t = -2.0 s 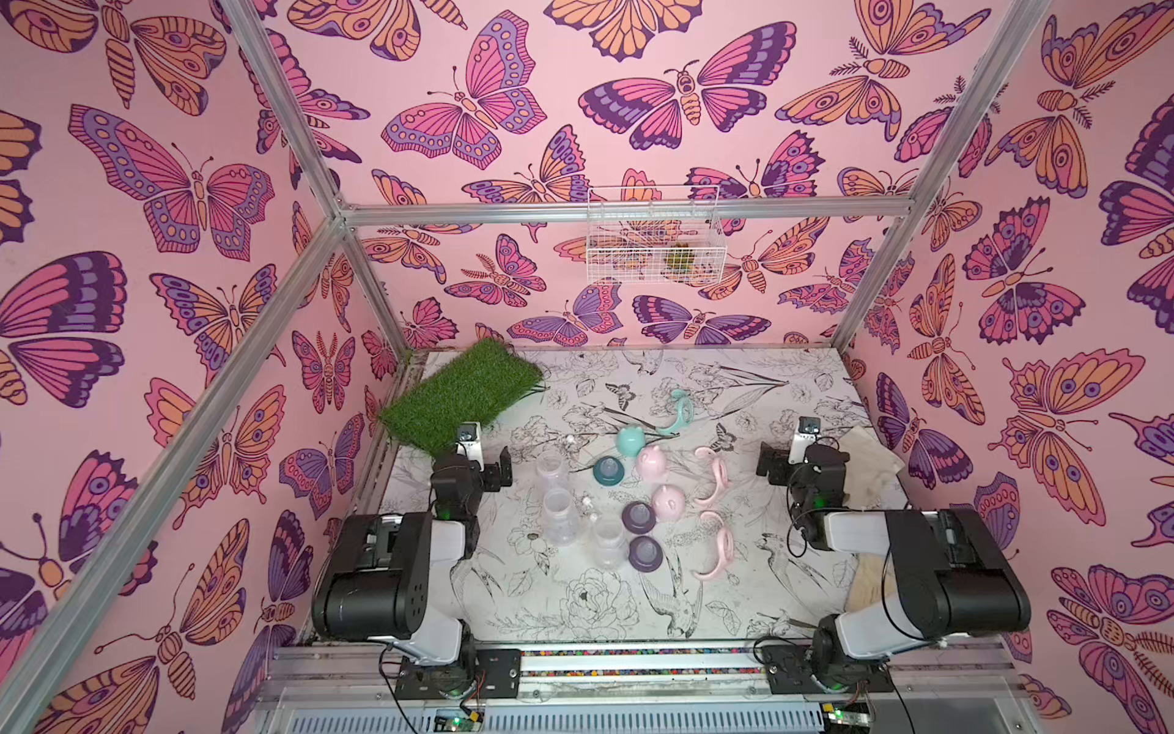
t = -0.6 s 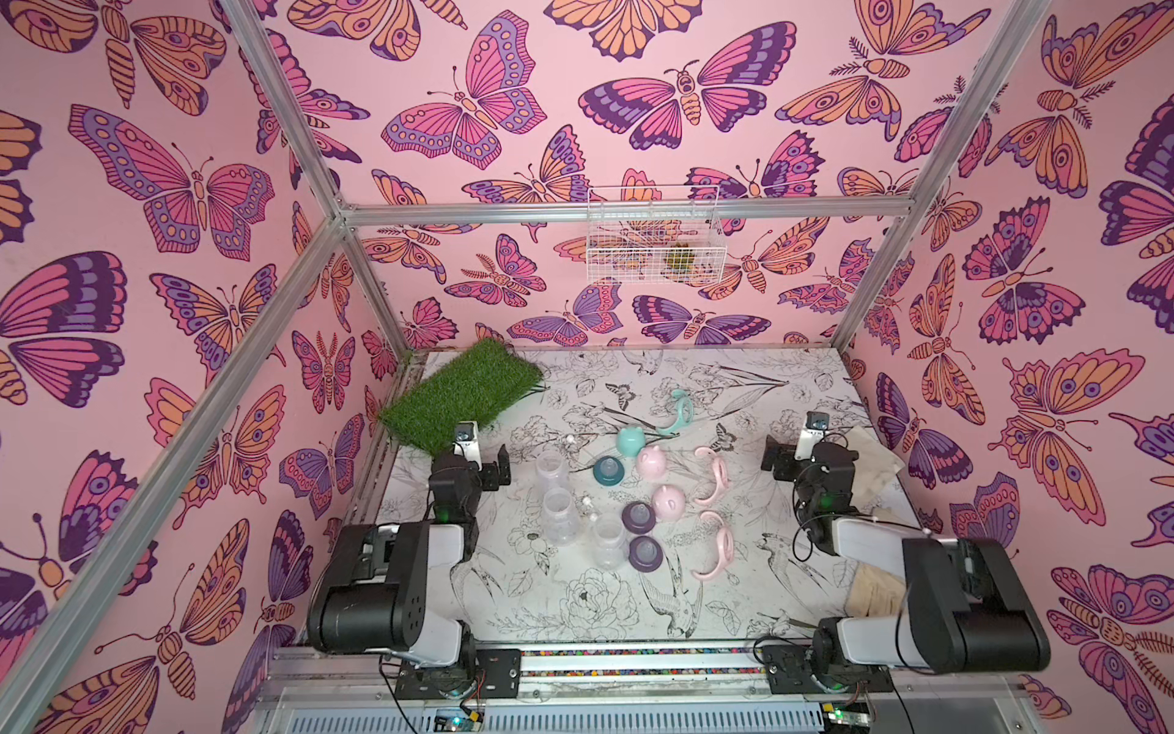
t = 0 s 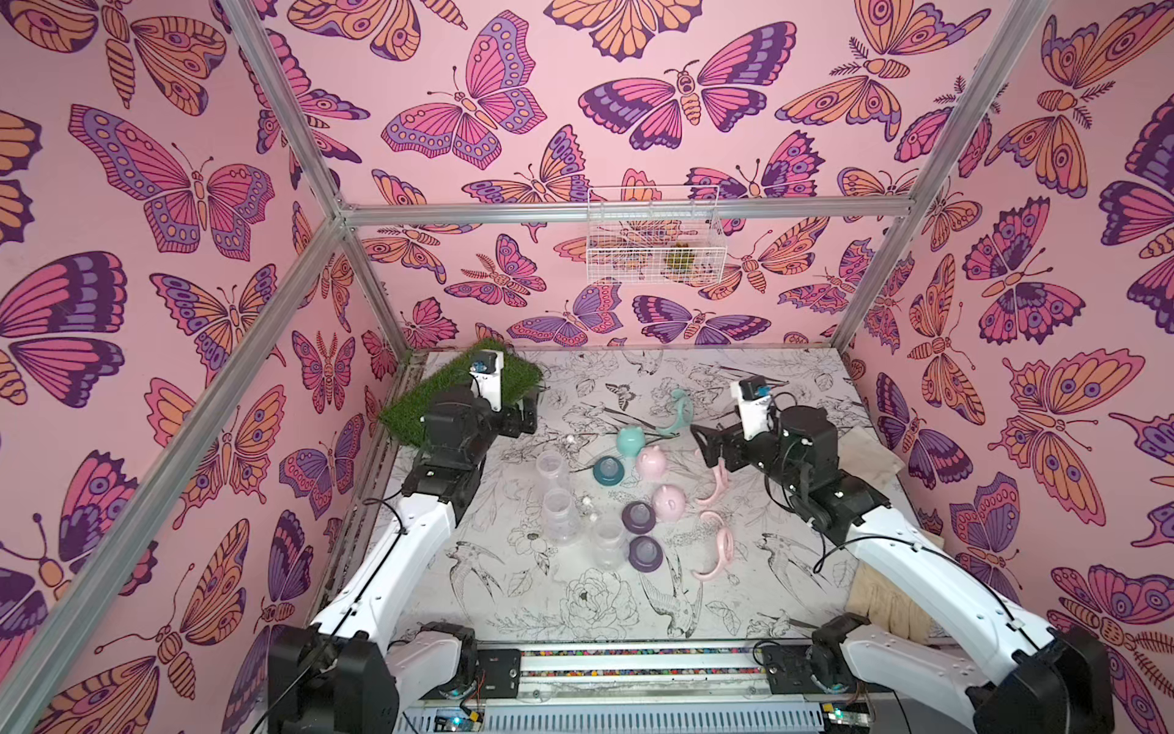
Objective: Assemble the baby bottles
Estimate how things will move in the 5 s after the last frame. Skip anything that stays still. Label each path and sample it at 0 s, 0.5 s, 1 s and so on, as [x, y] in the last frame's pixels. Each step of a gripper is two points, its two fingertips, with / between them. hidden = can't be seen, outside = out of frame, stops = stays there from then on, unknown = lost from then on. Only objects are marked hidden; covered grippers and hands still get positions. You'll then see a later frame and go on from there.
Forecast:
clear baby bottle: [607, 541] [607, 541] [607, 541] [607, 541] [607, 541] [607, 541] [613, 526] [626, 469] [611, 462] [599, 455] [594, 449]
robot's left gripper: [490, 380]/[538, 389] [511, 411]/[557, 429] [522, 422]/[565, 443] [522, 422]/[565, 443] [524, 423]/[566, 444] [524, 424]/[567, 445] [531, 426]/[572, 450] [578, 449]/[594, 494] [592, 458]/[600, 506] [599, 457]/[609, 504] [600, 452]/[610, 500]
robot's right gripper: [692, 427]/[734, 410] [628, 512]/[651, 474] [604, 538]/[624, 500] [594, 541]/[614, 502] [593, 546]/[613, 507] [597, 543]/[610, 516] [600, 532]/[614, 507] [635, 463]/[653, 441] [618, 463]/[628, 440] [598, 444]/[605, 423] [590, 441]/[596, 423]

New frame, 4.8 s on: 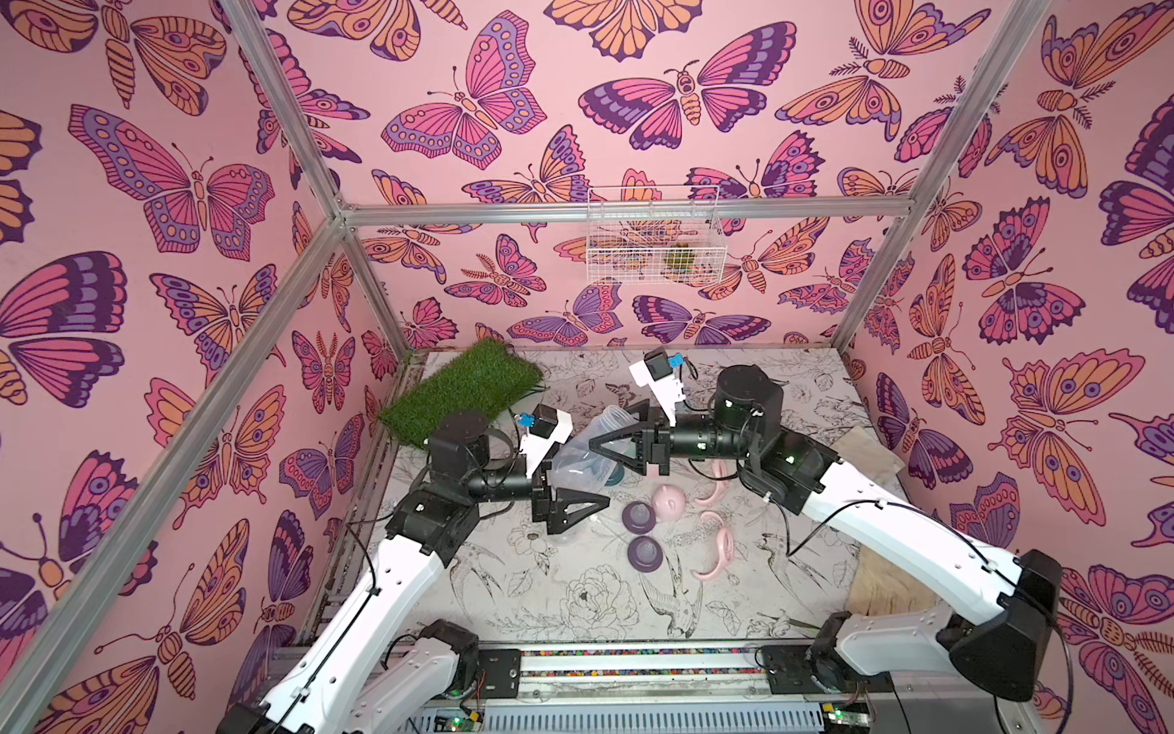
clear baby bottle: [594, 450] [593, 448] [585, 440] [570, 428] [564, 424] [575, 428] [581, 431] [584, 433] [587, 435] [622, 461] [654, 466]
pink bottle handle ring: [717, 545] [717, 545] [717, 545] [717, 545] [717, 545] [717, 544] [716, 539] [714, 532] [712, 525] [712, 438] [699, 402]
robot's left gripper: [599, 453]/[610, 501] [599, 453]/[610, 489] [599, 453]/[612, 489] [561, 427]/[591, 449] [550, 423]/[583, 444] [565, 426]/[598, 451] [568, 426]/[602, 452] [569, 428]/[602, 455] [572, 430]/[605, 458] [615, 458]/[641, 494] [632, 459]/[659, 495]
robot's right gripper: [591, 443]/[597, 425] [590, 439]/[595, 421] [593, 443]/[599, 424] [637, 444]/[660, 424] [712, 532]/[736, 535] [706, 562]/[722, 570] [706, 564]/[714, 569] [719, 568]/[722, 569] [726, 553]/[730, 554] [729, 454]/[733, 454] [714, 423]/[719, 422]

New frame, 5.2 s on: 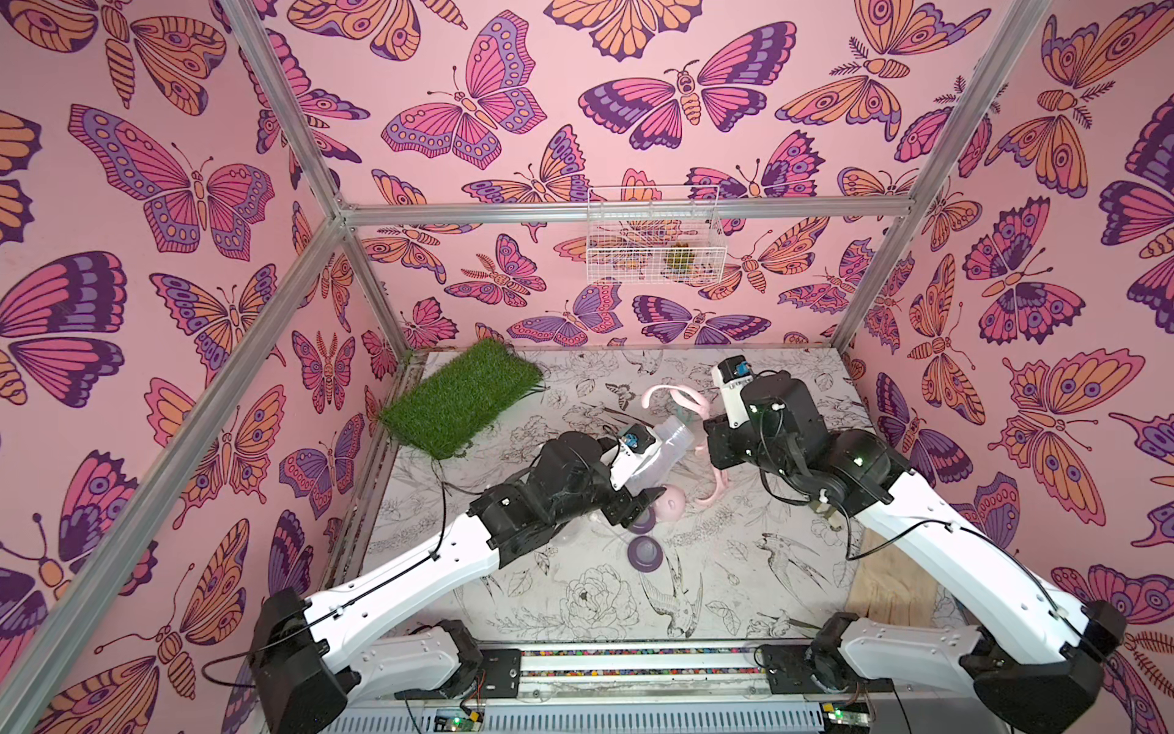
clear baby bottle: [658, 459] [657, 453] [657, 450] [655, 448] [652, 445] [642, 444] [622, 439] [594, 437] [587, 458] [585, 465] [585, 468]
pink bottle handle ring: [690, 404] [675, 413] [681, 417] [676, 420] [668, 419] [655, 413] [631, 408] [598, 411] [590, 434] [590, 442] [591, 444]
robot's left gripper: [636, 454]/[664, 489] [635, 449]/[664, 482] [637, 447]/[667, 480] [636, 444]/[667, 475] [632, 439]/[665, 467] [629, 439]/[663, 466] [623, 424]/[658, 452] [583, 421]/[619, 447] [573, 435]/[608, 469] [579, 444]/[611, 480] [577, 447]/[609, 483]
robot's right gripper: [705, 425]/[709, 424] [694, 432]/[699, 430] [702, 435]/[706, 433] [698, 439]/[702, 437] [687, 438]/[692, 436] [680, 442]/[684, 440] [650, 474]/[674, 452] [672, 462]/[701, 442] [660, 518]/[690, 505] [642, 555]/[677, 541] [637, 564]/[675, 550]

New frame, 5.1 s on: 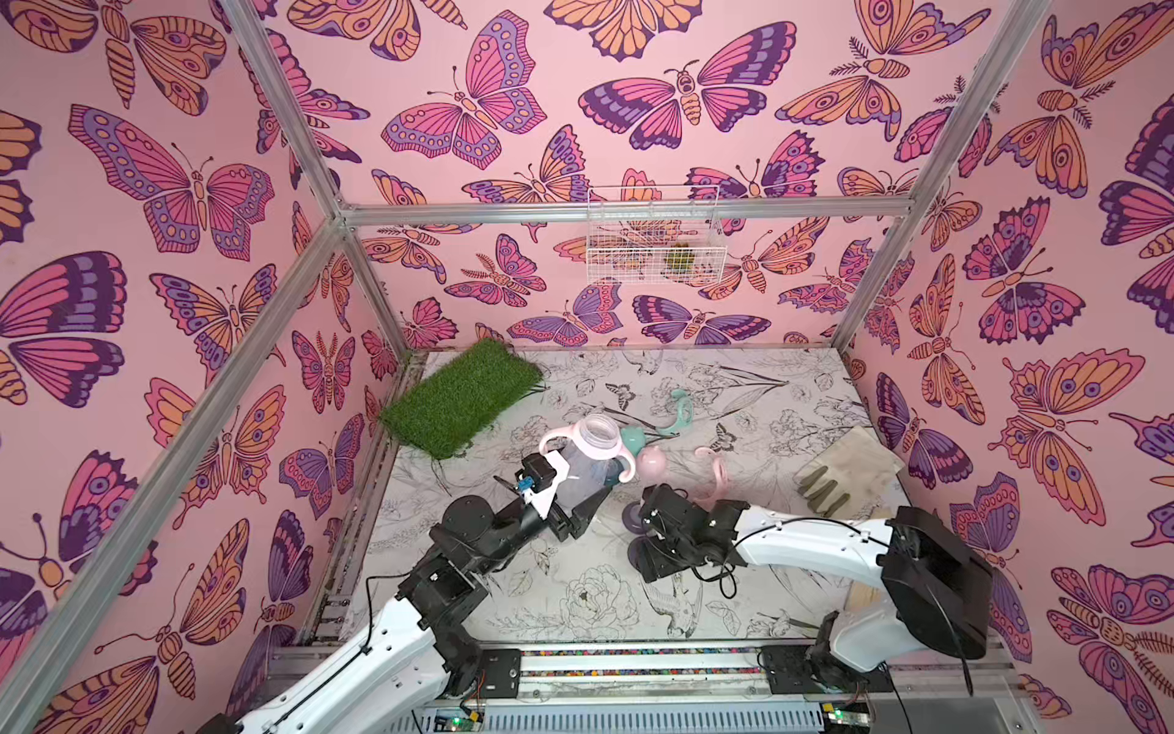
clear baby bottle: [585, 468] [585, 468] [585, 468] [585, 468] [585, 468] [584, 468] [581, 468] [581, 468] [586, 475] [590, 491] [598, 496]
pink bottle handle ring: [591, 444] [591, 444] [591, 444] [591, 444] [591, 444] [589, 444] [587, 445] [589, 446] [593, 453] [599, 469] [606, 476]
purple collar with nipple: [644, 552] hidden hidden hidden hidden hidden hidden [653, 497] [675, 447] [675, 413] [666, 419]
robot's left gripper: [578, 448]/[609, 483] [578, 449]/[610, 484] [578, 449]/[609, 485] [578, 449]/[610, 485] [578, 449]/[610, 485] [578, 449]/[609, 485] [574, 447]/[606, 484] [575, 448]/[607, 483] [578, 454]/[610, 489] [583, 475]/[611, 509] [589, 480]/[616, 514]
robot's right gripper: [637, 565]/[675, 551] [630, 565]/[668, 549] [627, 566]/[664, 548] [628, 565]/[664, 547] [631, 565]/[660, 550] [626, 553]/[655, 536] [629, 528]/[658, 511] [634, 515]/[660, 492] [662, 467]/[691, 444] [662, 432]/[690, 404] [653, 439]/[679, 410]

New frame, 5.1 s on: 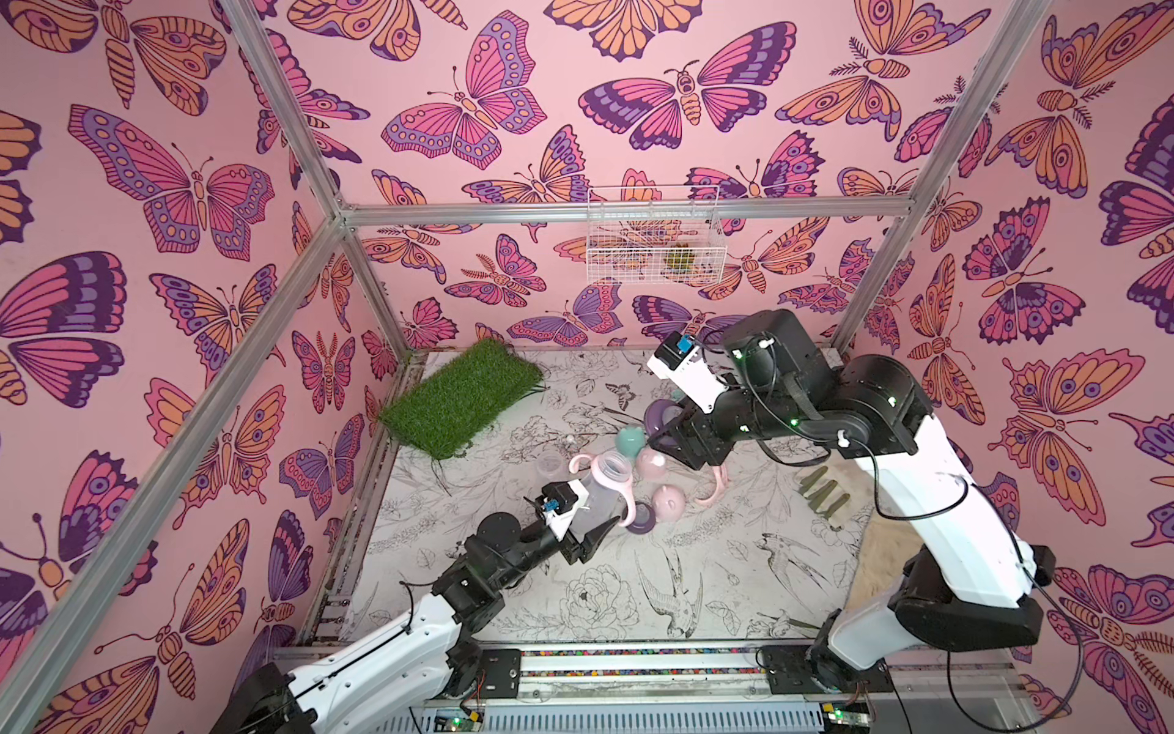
pink bottle handle ring: [607, 477] [614, 486] [618, 489] [622, 491] stops
purple collar with nipple: [664, 420] [657, 426] [653, 426] [648, 432] [642, 449] [642, 475] stops
robot's left gripper: [590, 481]/[617, 515] [596, 488]/[622, 523] [598, 492]/[623, 528] [602, 493]/[626, 530] [606, 490]/[630, 527] stops
robot's right gripper: [650, 443]/[675, 413] [644, 451]/[667, 418] [643, 452]/[665, 418] [635, 456]/[656, 422] [628, 476]/[646, 443] [634, 497]/[650, 467] stops

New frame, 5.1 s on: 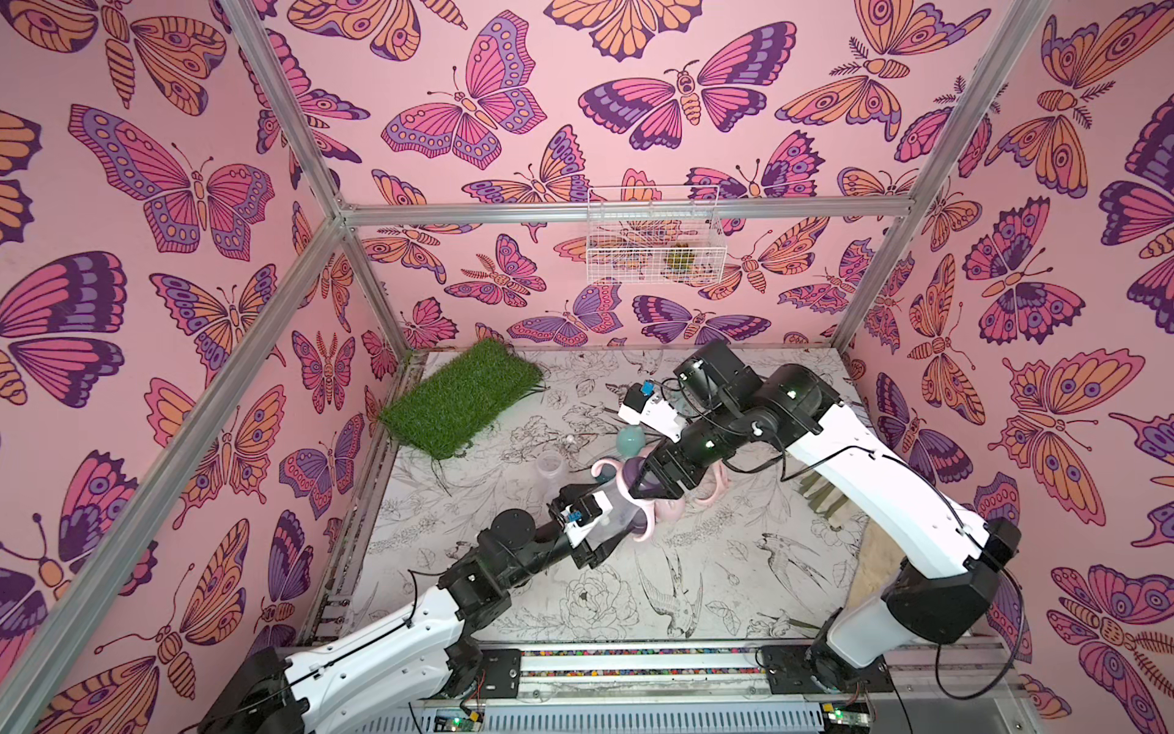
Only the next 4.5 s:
clear baby bottle: [613, 506] [594, 486] [584, 466] [588, 457] [597, 459] [603, 468] stops
pink bottle handle ring: [627, 490] [611, 469] [600, 450] [604, 440] [609, 439] [617, 448] [626, 460] stops
purple collar with nipple: [642, 477] [627, 454] [617, 435] [618, 427] [620, 424] [625, 425] stops
robot's left gripper: [608, 485]/[632, 524] [585, 466]/[615, 499] [568, 444]/[600, 467] [567, 440]/[600, 460] [578, 429]/[618, 455] [601, 446]/[631, 484] [629, 456]/[645, 500] stops
robot's right gripper: [631, 494]/[648, 472] [610, 467]/[634, 460] [599, 434]/[626, 443] [595, 424]/[625, 436] [619, 436]/[649, 424] [662, 461]/[679, 413] [653, 460]/[651, 408] [646, 458]/[640, 408] [636, 459]/[631, 416] [631, 449]/[631, 415]

